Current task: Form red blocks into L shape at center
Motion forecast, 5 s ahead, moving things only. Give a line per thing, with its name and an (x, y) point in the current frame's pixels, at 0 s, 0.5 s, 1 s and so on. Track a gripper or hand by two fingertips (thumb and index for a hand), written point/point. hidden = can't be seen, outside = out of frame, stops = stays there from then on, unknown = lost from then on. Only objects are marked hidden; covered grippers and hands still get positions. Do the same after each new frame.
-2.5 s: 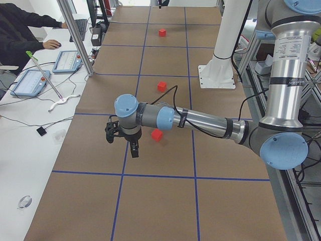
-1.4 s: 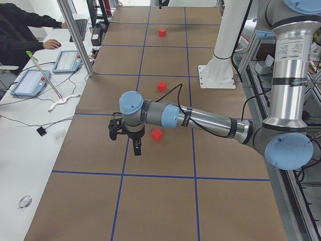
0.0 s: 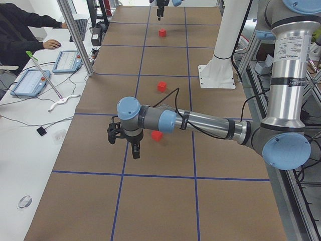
red block: (162, 33) (162, 33) (162, 33) (162, 33) (162, 33) (162, 33) (162, 33) (162, 33) (162, 33) (159, 37) (155, 42)
robot's left gripper: (137, 156)/(137, 139) (137, 154)/(137, 138) (136, 153)/(136, 137) (135, 153)/(136, 136) (135, 151)/(136, 135) (135, 151)/(136, 134) (135, 150)/(136, 134) (135, 150)/(136, 133) (135, 149)/(136, 133) (136, 148)/(137, 131) (136, 145)/(137, 128)
robot's right gripper: (160, 22)/(163, 19) (161, 25)/(165, 22) (161, 28)/(166, 24) (161, 29)/(166, 25) (161, 31)/(166, 27) (161, 34)/(166, 30) (160, 34)/(166, 31) (161, 35)/(166, 31) (161, 35)/(165, 32) (161, 35)/(164, 33) (155, 41)/(158, 39)

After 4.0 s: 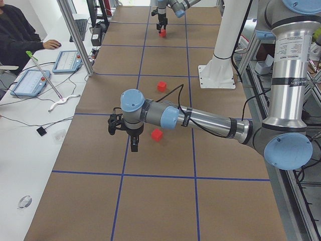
red block: (162, 33) (159, 37) (156, 42) (155, 49) (156, 60) (158, 69) (158, 71) stops
robot's left gripper: (135, 149)/(136, 133) (136, 148)/(137, 132) (135, 145)/(137, 129) (136, 141)/(137, 125) stops
robot's right gripper: (161, 35)/(165, 32) (161, 35)/(164, 33) (156, 40)/(158, 38) (155, 53)/(157, 50) (158, 65)/(160, 62) (158, 72)/(159, 69) (159, 74)/(160, 70) stops

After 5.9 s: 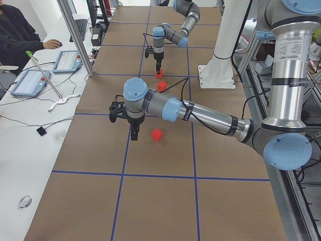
hand on the left: (56, 42)/(62, 44) (56, 42)/(62, 44) (56, 42)/(62, 44) (56, 42)/(62, 44) (56, 42)/(62, 44) (56, 42)/(62, 44) (56, 42)/(62, 44) (53, 41)/(59, 42) (41, 36)/(46, 36) (29, 30)/(32, 29) outside
robot's left gripper: (135, 138)/(137, 121) (139, 121)/(141, 106) (147, 101)/(150, 88) (158, 91)/(161, 81) (160, 90)/(164, 81) (161, 89)/(165, 81) (160, 89)/(165, 82) (160, 89)/(165, 82) (159, 88)/(164, 82) stops
robot's right gripper: (159, 75)/(160, 69) (158, 64)/(159, 58) (155, 46)/(156, 41) (155, 41)/(155, 36) stops

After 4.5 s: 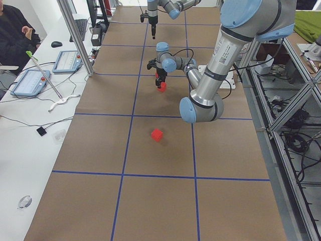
red block: (161, 86) (158, 82) (155, 78) (153, 75) (152, 73) stops
hand on the left: (28, 30)/(32, 29) outside outside outside outside outside outside outside outside outside (37, 42)/(41, 43)
hand on the right: (24, 30)/(26, 33) outside outside outside outside outside outside outside outside outside (37, 40)/(39, 43)
robot's left gripper: (159, 88)/(163, 83) (158, 86)/(162, 82) (154, 81)/(157, 77) (149, 75)/(152, 71) (147, 72)/(149, 68) (150, 72)/(151, 68) (150, 72)/(151, 68) stops

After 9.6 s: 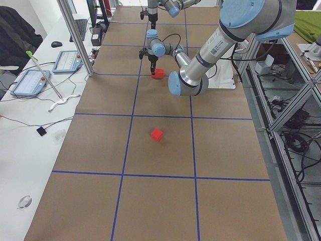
robot's left gripper: (153, 75)/(154, 71) (153, 76)/(155, 69) (154, 73)/(156, 66) (154, 90)/(157, 81) (146, 116)/(153, 106) (148, 130)/(155, 120) (147, 136)/(154, 126) (147, 136)/(154, 126) (150, 136)/(157, 126) stops

